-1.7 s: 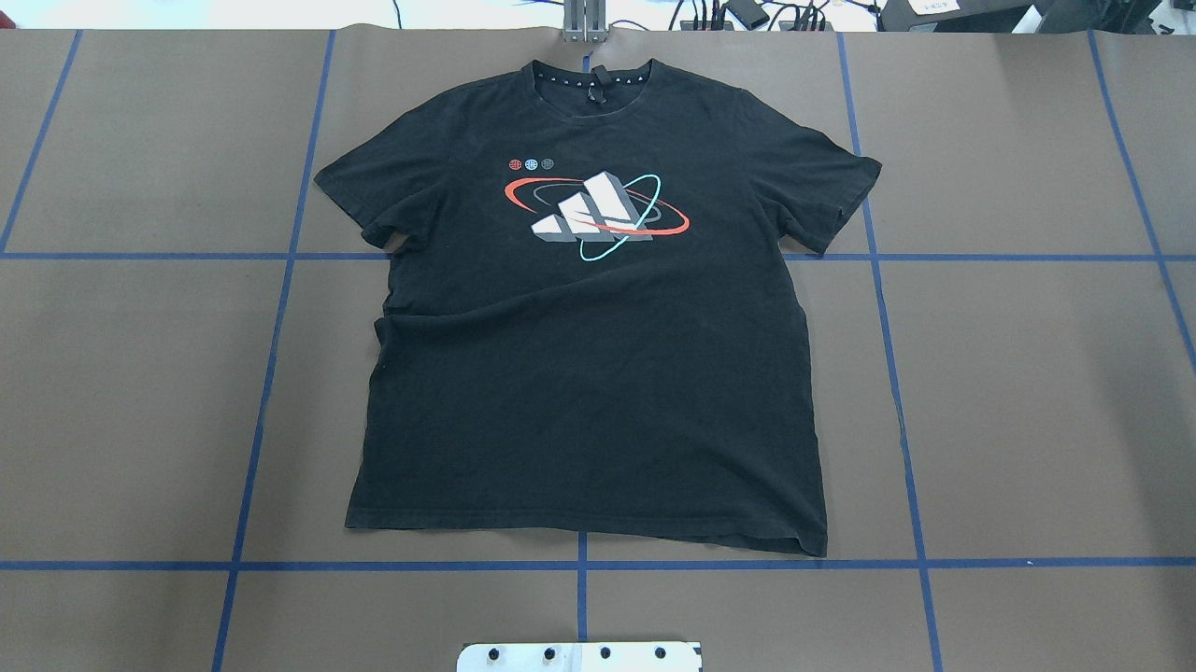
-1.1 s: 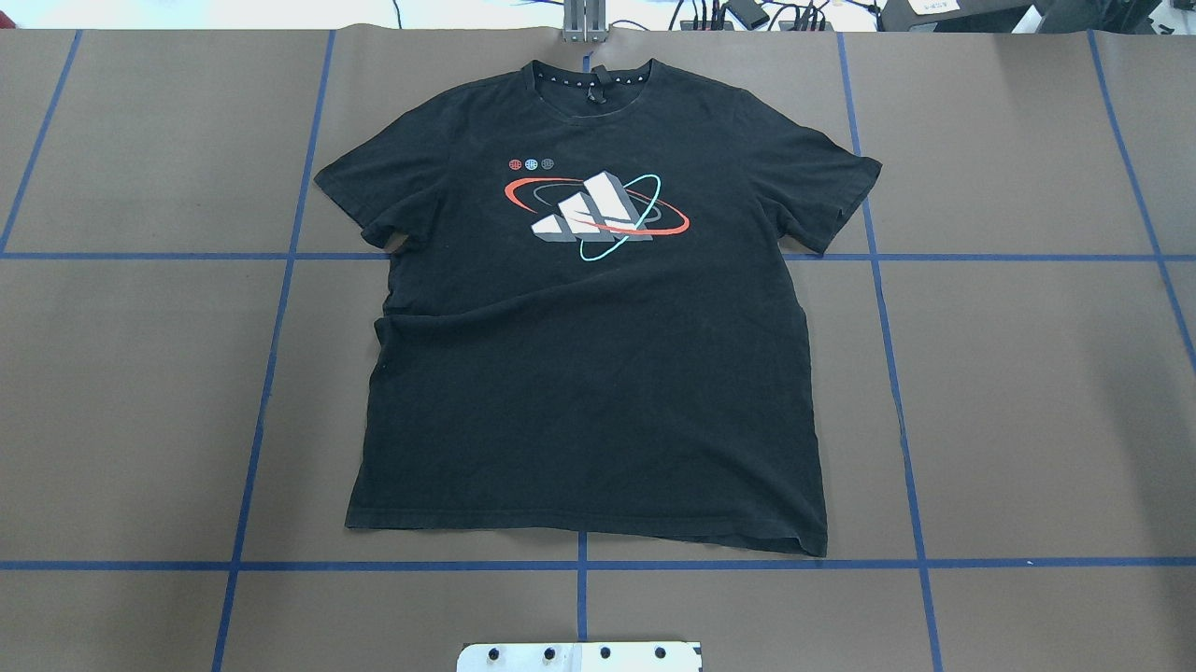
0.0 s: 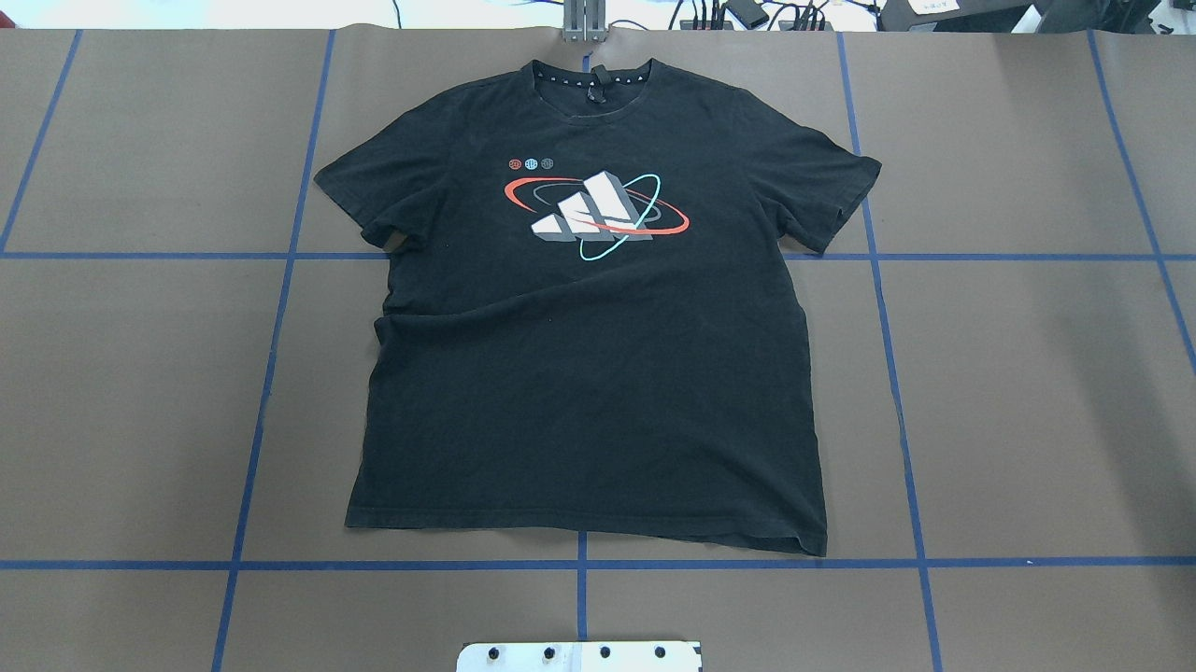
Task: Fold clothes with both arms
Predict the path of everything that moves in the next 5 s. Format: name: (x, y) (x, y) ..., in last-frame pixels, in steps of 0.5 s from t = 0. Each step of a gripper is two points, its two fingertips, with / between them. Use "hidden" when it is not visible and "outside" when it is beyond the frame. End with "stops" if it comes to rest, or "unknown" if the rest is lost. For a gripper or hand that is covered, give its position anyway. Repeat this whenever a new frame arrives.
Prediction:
robot's right gripper: outside outside (1043, 170)/(1098, 143) (928, 166)/(975, 137) (881, 152)/(929, 128) (865, 155)/(911, 139) (855, 166)/(901, 152) (856, 173)/(885, 162) (862, 174)/(881, 167) (869, 158)/(870, 158) (838, 126)/(839, 126)

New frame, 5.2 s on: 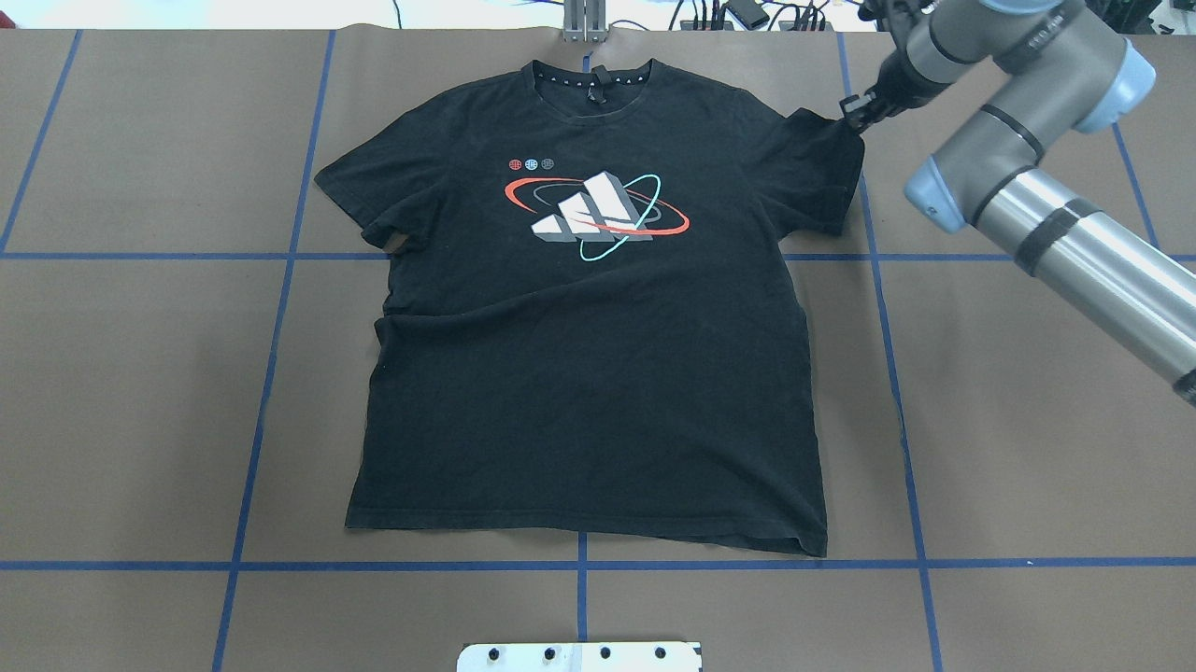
robot's left gripper: outside outside outside outside outside outside (42, 104)/(101, 119) (172, 121)/(229, 128) (257, 148)/(312, 151) (298, 163)/(347, 163) (307, 162)/(344, 162)
robot's right gripper: (807, 122)/(808, 121) (727, 116)/(728, 116) (679, 119)/(680, 119) (666, 131)/(667, 131) (639, 126)/(665, 125) (609, 107)/(676, 104) (687, 122)/(757, 111) (859, 169)/(928, 148) (1013, 210)/(1078, 181) (1051, 215)/(1114, 185) (1052, 215)/(1115, 185)

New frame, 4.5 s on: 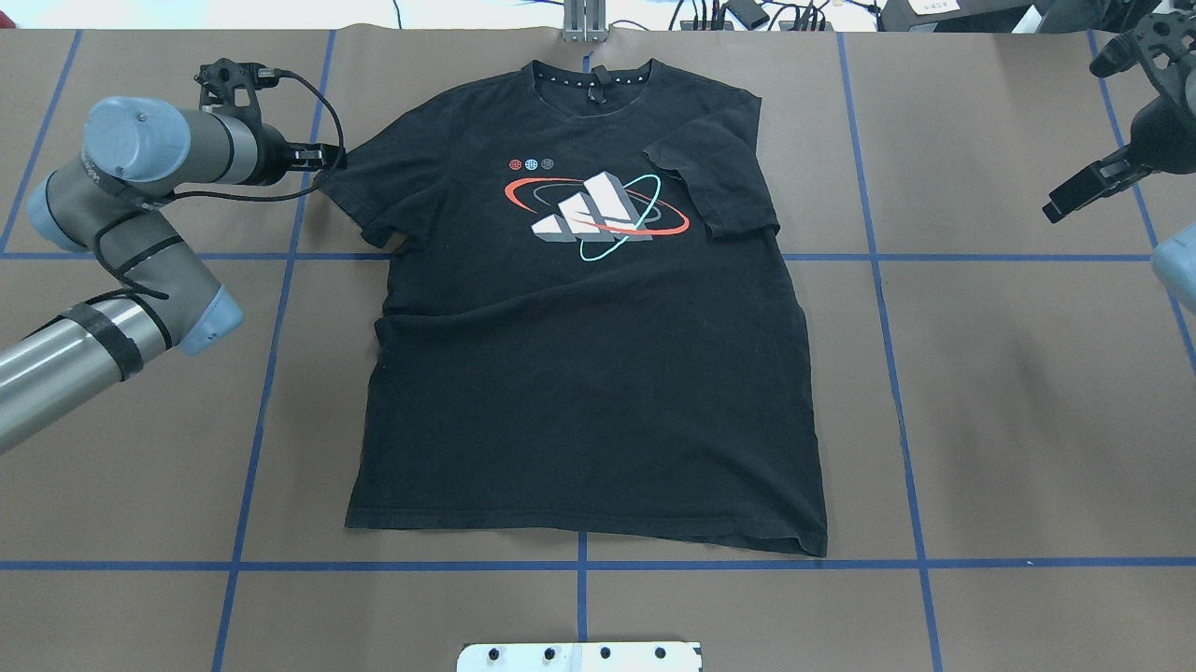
robot's left gripper: (296, 163)/(347, 163) (307, 162)/(344, 162) (310, 163)/(344, 163) (313, 168)/(345, 168) (317, 170)/(343, 170) (331, 171)/(332, 171) (327, 152)/(329, 152) (367, 116)/(368, 116) (458, 141)/(460, 141) (508, 157)/(509, 157) (511, 144)/(513, 143)

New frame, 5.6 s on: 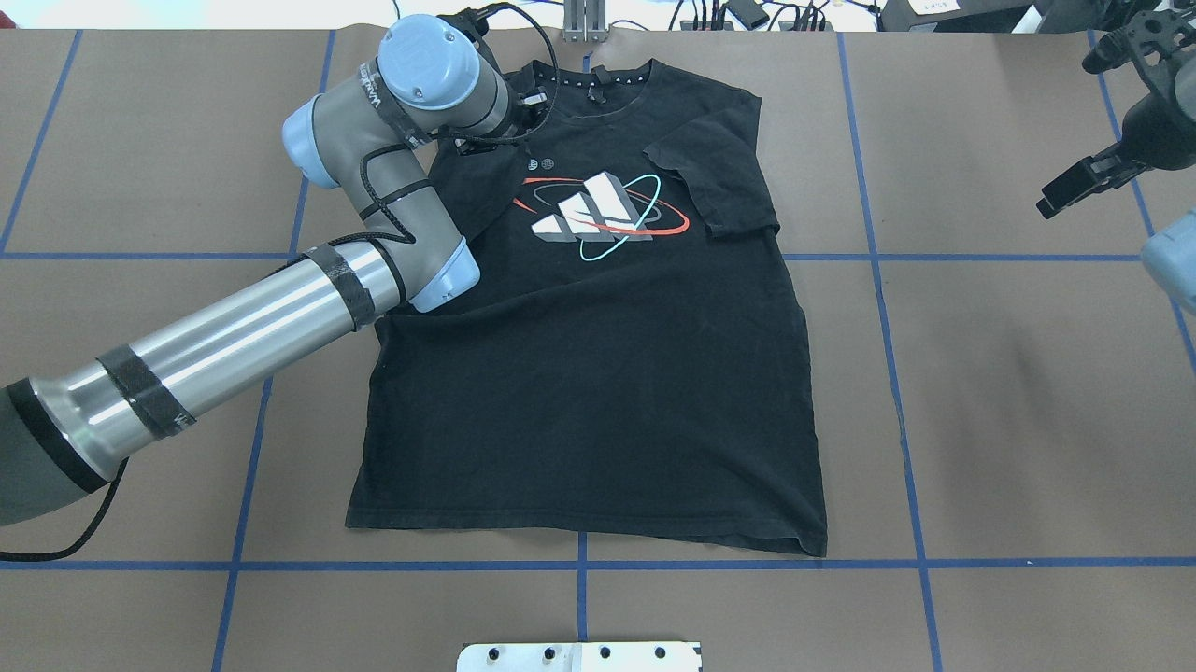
robot's left gripper: (520, 137)/(530, 132) (492, 153)/(551, 135) (425, 209)/(486, 194) (386, 289)/(450, 280) (349, 391)/(415, 390) (322, 482)/(389, 484) (331, 520)/(391, 522) (343, 524)/(389, 525) stops
robot's right gripper: (1043, 210)/(1107, 182) (1000, 216)/(1068, 197) (912, 245)/(983, 240) (858, 333)/(933, 329) (848, 430)/(926, 426) (836, 497)/(917, 494) (834, 504)/(914, 501) stops

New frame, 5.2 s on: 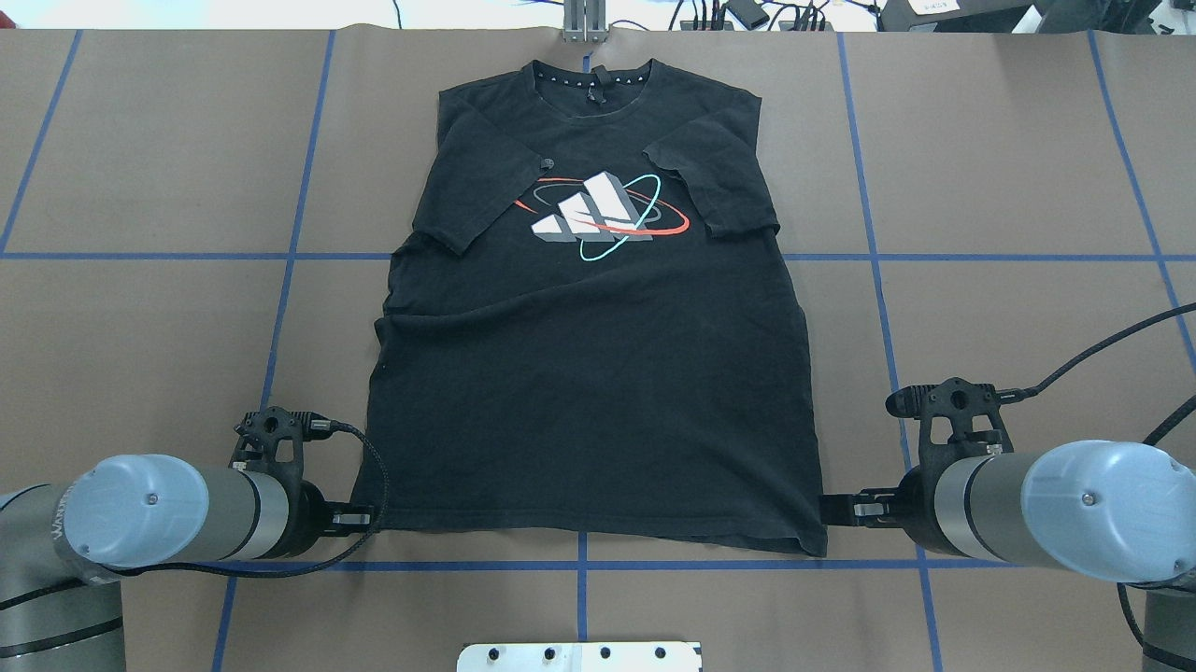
robot's left gripper: (344, 519)/(381, 520) (359, 519)/(371, 519) (364, 515)/(365, 515) stops
robot's right gripper: (832, 508)/(913, 504) (832, 508)/(913, 504) (831, 509)/(912, 505) (811, 515)/(887, 510) (787, 527)/(854, 525) (791, 536)/(840, 534) (803, 549)/(845, 547) (808, 559)/(843, 556) (812, 564)/(833, 562) (825, 562)/(825, 562) (828, 559)/(828, 559)

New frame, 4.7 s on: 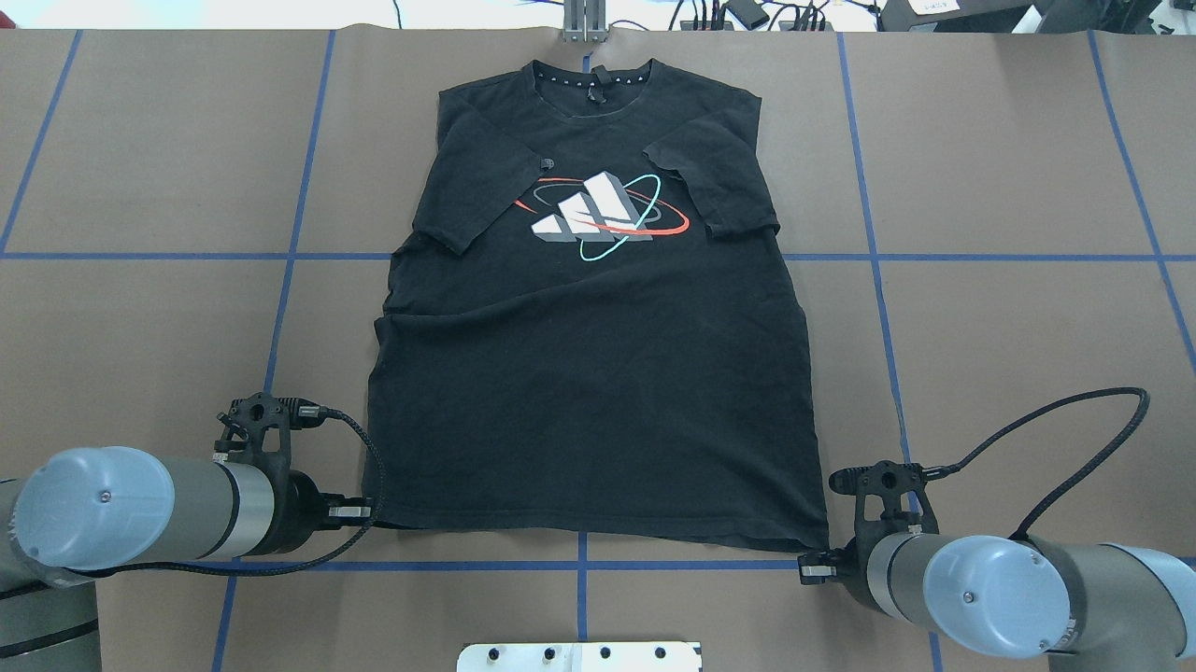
black printed t-shirt: (594, 323) (595, 354) (595, 388) (583, 459) (587, 450) (592, 420) (594, 382) (597, 348) (598, 330) (599, 320) (601, 315)
robot's left gripper: (370, 511)/(370, 511) (356, 520)/(357, 520) (286, 609)/(286, 609) outside (272, 591)/(273, 591) (309, 450)/(309, 450) (340, 341)/(341, 341) (359, 257)/(360, 257) (370, 204)/(371, 204) (393, 171)/(393, 171) (402, 163)/(403, 162)
robot's right gripper: (827, 558)/(827, 558) (839, 581)/(839, 581) outside outside (902, 639)/(902, 639) (916, 540)/(916, 540) (873, 448)/(873, 448) (851, 351)/(851, 351) (845, 263)/(845, 263) (838, 223)/(838, 223) (838, 217)/(838, 217)

